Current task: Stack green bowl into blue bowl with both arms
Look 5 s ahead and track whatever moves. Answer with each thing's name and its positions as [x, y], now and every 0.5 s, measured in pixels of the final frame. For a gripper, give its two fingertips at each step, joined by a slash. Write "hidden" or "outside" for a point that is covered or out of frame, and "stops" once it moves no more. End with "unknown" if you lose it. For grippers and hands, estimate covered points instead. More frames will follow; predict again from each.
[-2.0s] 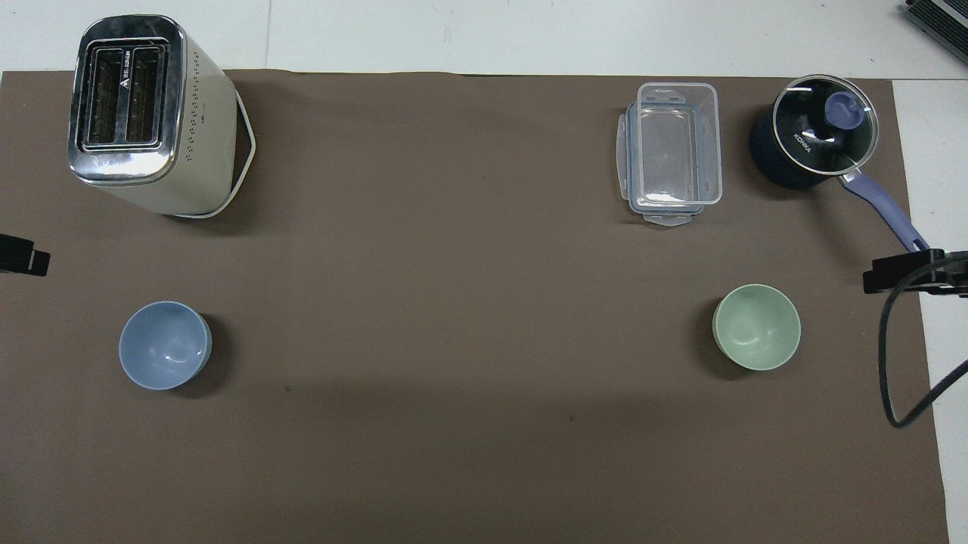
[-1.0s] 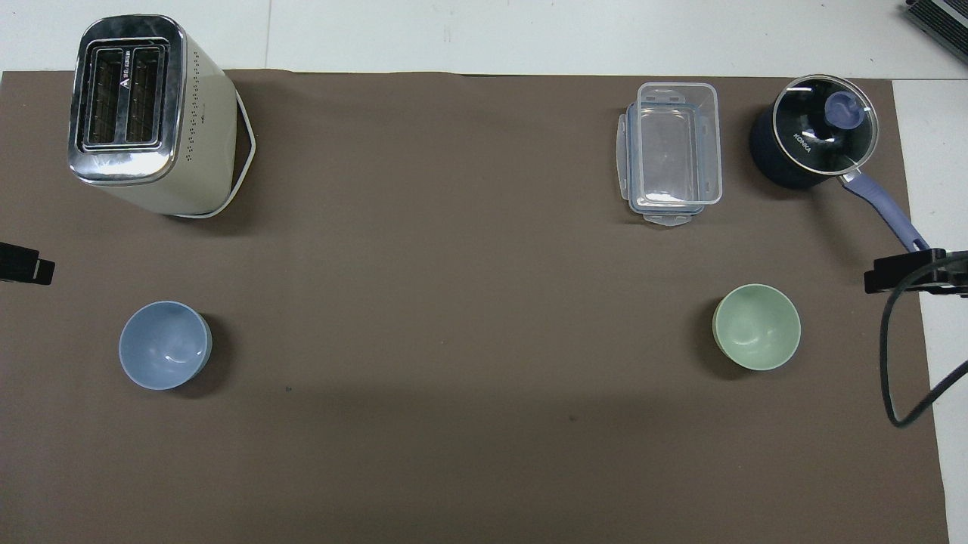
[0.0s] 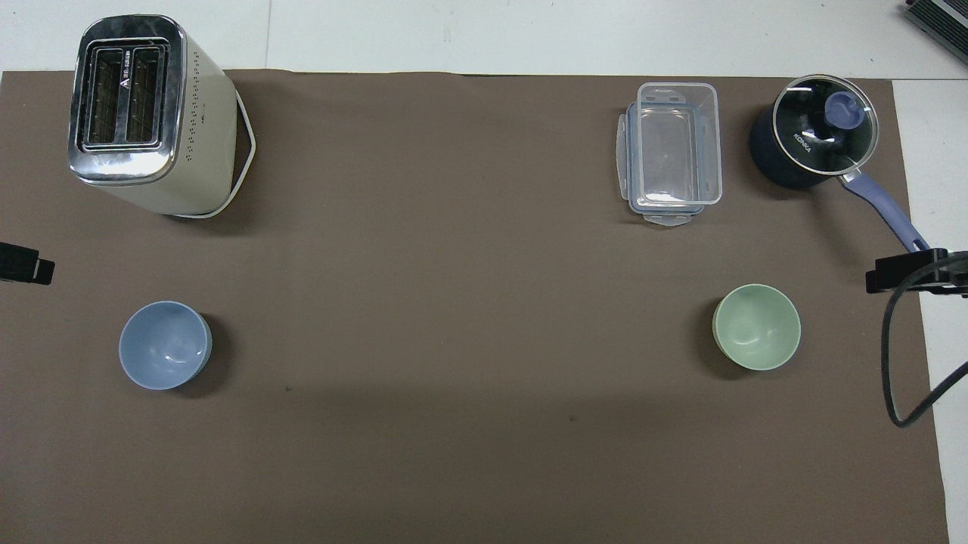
robot's left gripper: [35, 274]/outside [35, 274]/outside [35, 274]/outside [35, 274]/outside [36, 275]/outside [36, 275]/outside [42, 290]/outside [39, 312]/outside [91, 318]/[24, 312] [111, 317]/[50, 313] [136, 331]/[80, 329]

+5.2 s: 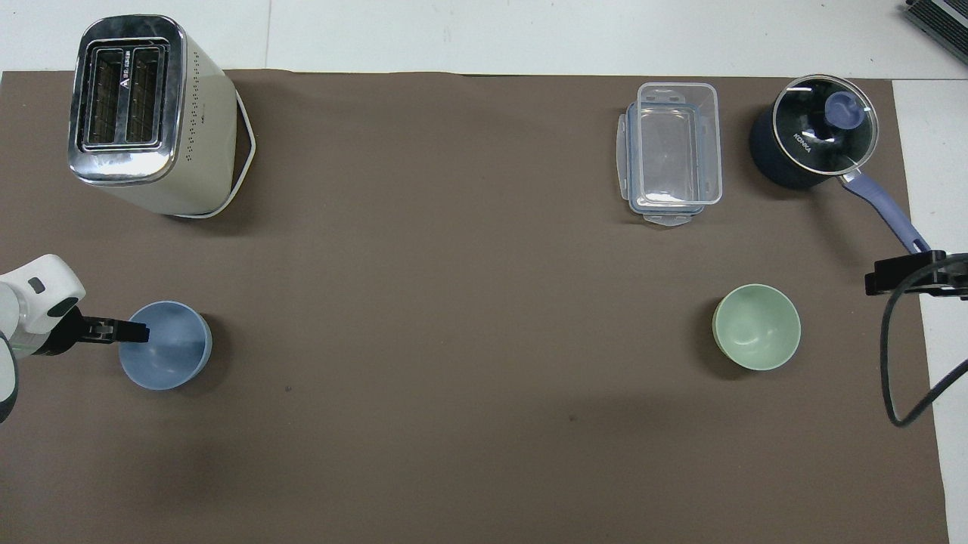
blue bowl: [165, 345] [165, 345] [166, 343] [177, 338] [235, 336] [351, 339] [435, 348] [446, 348] stops
green bowl: [756, 326] [756, 326] [756, 326] [756, 326] [756, 326] [756, 326] [756, 326] [757, 327] [760, 333] [757, 333] [744, 308]
robot's left gripper: [141, 338]/[88, 337] [133, 340]/[114, 340] [125, 339]/[123, 340] [129, 337]/[127, 337] [206, 330]/[204, 330] [319, 339]/[317, 339] [400, 349]/[398, 349] [405, 349]/[402, 350] [418, 347]/[385, 349] [387, 320]/[328, 321] [234, 294]/[161, 287]
robot's right gripper: [963, 288]/[873, 284] [961, 289]/[872, 285] [958, 290]/[869, 287] [936, 280]/[851, 284] [900, 272]/[828, 283] [851, 284]/[793, 298] [836, 306]/[784, 318] [827, 323]/[780, 333] [796, 330]/[790, 331] [800, 317]/[797, 318] [777, 296]/[774, 297]

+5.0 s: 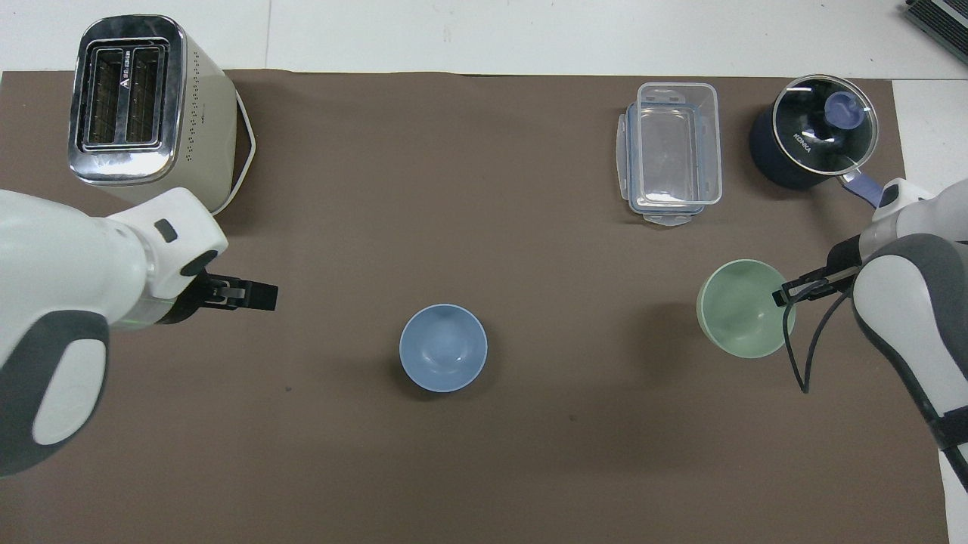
green bowl: [746, 308] [691, 301] [530, 317] [443, 335] [434, 334] [436, 335] [438, 338] [440, 341] stops
robot's left gripper: [239, 295]/[167, 288] [61, 281]/outside [49, 259]/outside [51, 253]/outside [70, 257]/outside [75, 272]/outside [76, 280]/outside stops
robot's right gripper: [779, 297]/[776, 298] [689, 296]/[685, 296] [567, 317]/[564, 318] [479, 339]/[476, 339] [482, 336]/[478, 336] [484, 338]/[481, 338] [484, 338]/[480, 338] [485, 340]/[482, 340] [496, 343]/[464, 345] [554, 313]/[493, 312] [678, 264]/[611, 252]

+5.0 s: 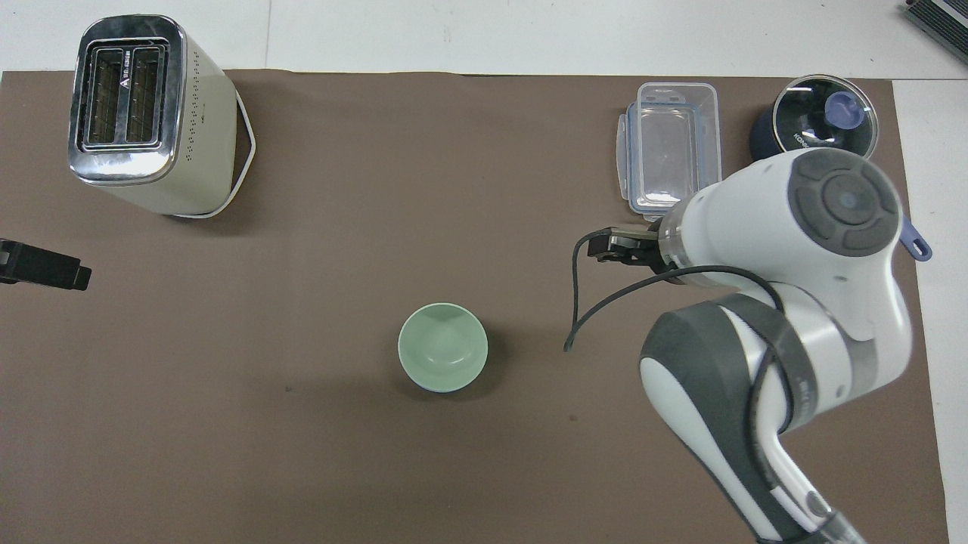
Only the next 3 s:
robot's right gripper: [673, 265]/[606, 254] [783, 264]/[705, 245] [916, 280]/[827, 254] outside/[912, 276] outside/[899, 288] outside/[895, 289] outside/[896, 285]

